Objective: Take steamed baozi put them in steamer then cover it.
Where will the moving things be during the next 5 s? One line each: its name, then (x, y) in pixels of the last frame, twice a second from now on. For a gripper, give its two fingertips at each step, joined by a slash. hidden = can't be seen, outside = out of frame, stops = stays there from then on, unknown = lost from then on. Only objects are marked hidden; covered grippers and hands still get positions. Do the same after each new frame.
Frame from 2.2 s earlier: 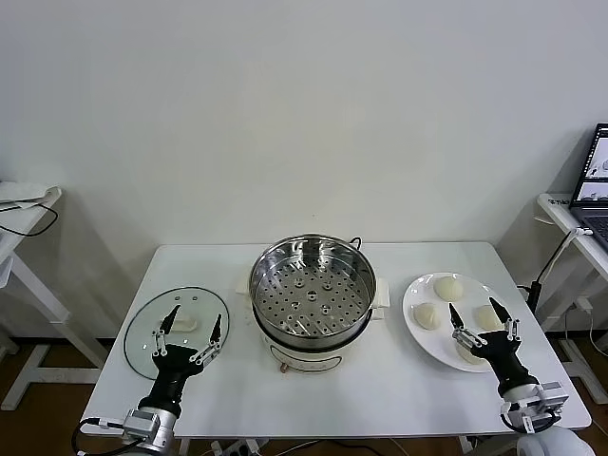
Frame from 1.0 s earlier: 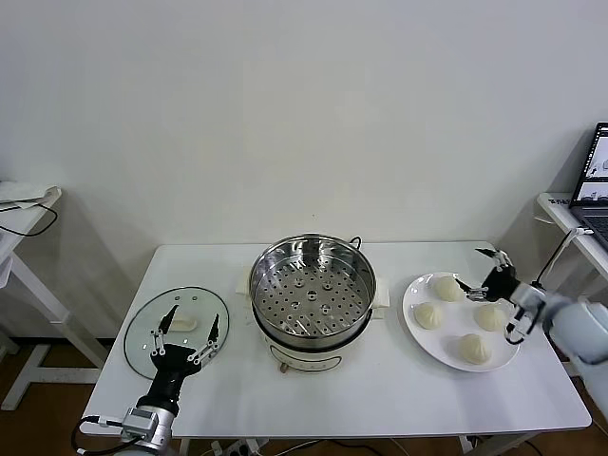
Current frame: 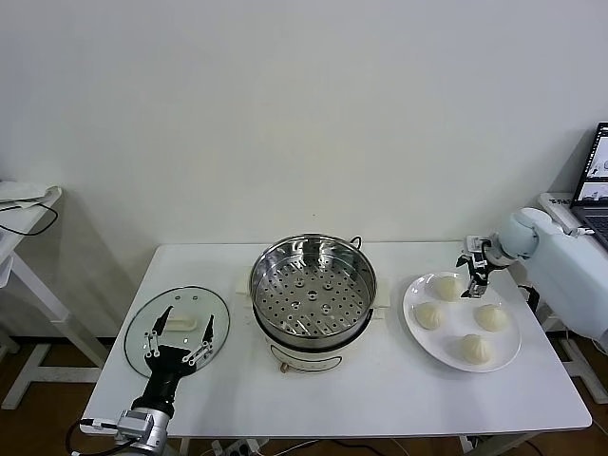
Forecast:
white baozi: (448, 288) (448, 288) (448, 288) (447, 288) (451, 281) (432, 249) (381, 239) (338, 245) (323, 255) (313, 267) (313, 269)
robot's left gripper: (169, 305)/(212, 314) (167, 307)/(210, 315) (167, 308)/(211, 317) (168, 309)/(211, 318) (169, 308)/(213, 316) (165, 308)/(208, 317) (154, 306)/(198, 315) (142, 305)/(188, 313) (140, 306)/(186, 314) stops
robot's right gripper: (459, 266)/(464, 296) (454, 271)/(459, 300) (454, 272)/(459, 301) (452, 275)/(457, 299) (454, 261)/(462, 286) (417, 226)/(438, 250) (356, 228)/(386, 242) (318, 241)/(349, 247) (306, 257)/(334, 261) (303, 261)/(332, 265) (310, 243)/(344, 253)

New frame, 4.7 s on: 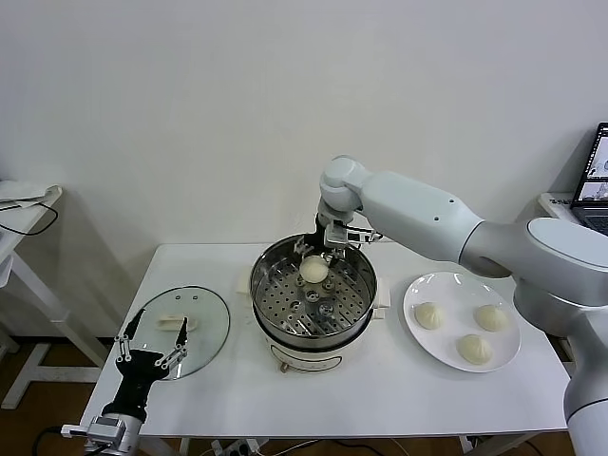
white baozi: (428, 315) (428, 315) (428, 315) (428, 315) (428, 315) (428, 315) (429, 315) (433, 313) (440, 307) (439, 280) (390, 259)
robot's left gripper: (141, 308)/(186, 316) (144, 309)/(190, 318) (152, 310)/(197, 320) (153, 310)/(198, 320) (155, 311)/(199, 321) (153, 312)/(198, 321) (153, 312)/(198, 321) (153, 313)/(197, 322) (156, 311)/(201, 321) (155, 310)/(200, 320) (152, 306)/(198, 316)
robot's right gripper: (300, 258)/(333, 264) (334, 229)/(368, 247) (414, 252)/(434, 284) (433, 281)/(443, 313) (437, 293)/(444, 325) (431, 296)/(437, 327) (429, 298)/(435, 329) (429, 302)/(434, 327) (445, 290)/(451, 316) (437, 261)/(443, 290) (380, 242)/(385, 272)

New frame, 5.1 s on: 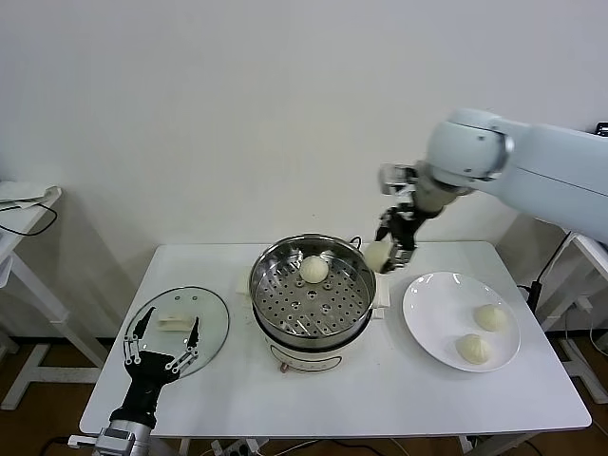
white baozi: (378, 256) (328, 270) (288, 283) (284, 289) stops
robot's right gripper: (366, 242)/(371, 272) (306, 258)/(310, 286) (288, 270)/(292, 297) (283, 273)/(286, 302) (309, 254)/(313, 287) (403, 258)/(414, 293) (463, 301)/(479, 337) (476, 323)/(491, 358) (476, 329)/(490, 363) (472, 332)/(484, 362) (470, 330)/(481, 358)

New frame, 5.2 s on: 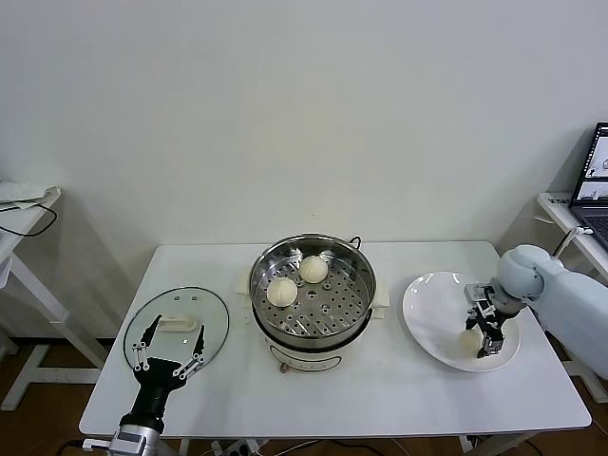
white baozi: (471, 343) (437, 301) (402, 259) (355, 256) (320, 288) (313, 309) (312, 318) stops
robot's right gripper: (472, 325)/(483, 352) (456, 266)/(473, 293) (395, 230)/(423, 251) (334, 253)/(365, 263) (302, 288)/(334, 293) (299, 308)/(331, 311) (298, 318)/(331, 320) (298, 306)/(338, 312) (380, 264)/(410, 293) (465, 280)/(481, 314) (496, 287)/(509, 319)

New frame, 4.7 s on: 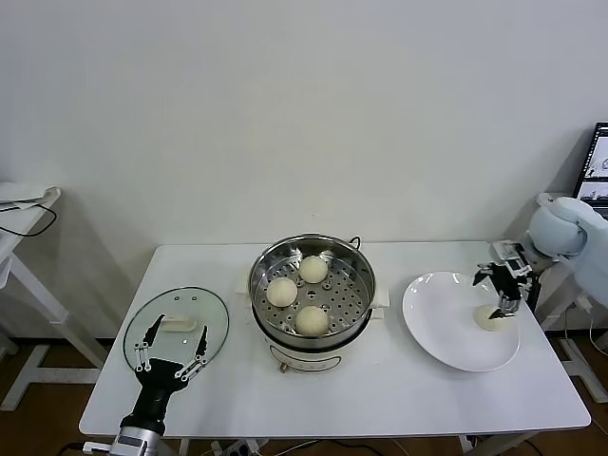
white baozi: (490, 317) (490, 317) (490, 317) (490, 317) (490, 317) (491, 307) (467, 278) (414, 270) (371, 276) (346, 282) (342, 287)
robot's left gripper: (160, 313)/(206, 324) (161, 314)/(206, 325) (161, 316)/(206, 327) (162, 317)/(207, 328) (163, 316)/(207, 326) (164, 314)/(209, 324) (162, 312)/(207, 323) (158, 303)/(204, 314) (152, 300)/(199, 311) stops
robot's right gripper: (483, 284)/(497, 318) (498, 290)/(510, 322) (491, 297)/(503, 328) (490, 301)/(501, 332) (492, 305)/(501, 329) (492, 293)/(501, 318) (466, 260)/(474, 287) (410, 255)/(419, 286) (366, 264)/(374, 293) (346, 268)/(352, 295) (344, 274)/(349, 300)

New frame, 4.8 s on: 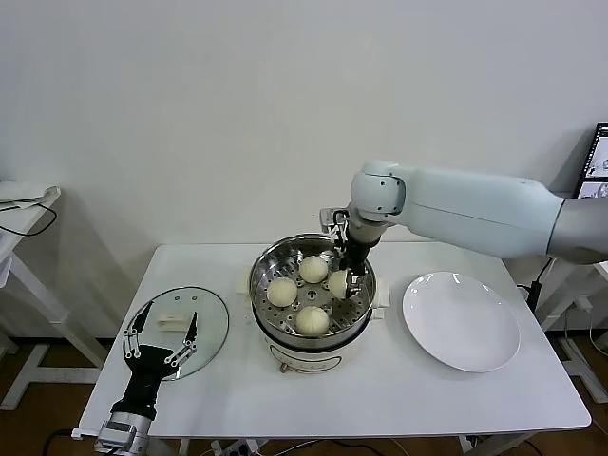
robot's left gripper: (149, 300)/(196, 310) (150, 301)/(195, 311) (149, 302)/(195, 311) (148, 300)/(194, 309) (140, 294)/(187, 299) (138, 289)/(185, 295) (139, 290)/(186, 299) (153, 310)/(181, 329) (161, 315)/(175, 336) (162, 308)/(173, 328) (167, 300)/(176, 320)
robot's right gripper: (345, 271)/(351, 297) (345, 277)/(351, 302) (341, 271)/(349, 303) (358, 245)/(361, 278) (382, 189)/(367, 223) (441, 181)/(405, 199) (473, 273)/(433, 277) (479, 288)/(437, 287) (477, 295)/(436, 292) (474, 297)/(433, 294) (473, 299)/(432, 297)

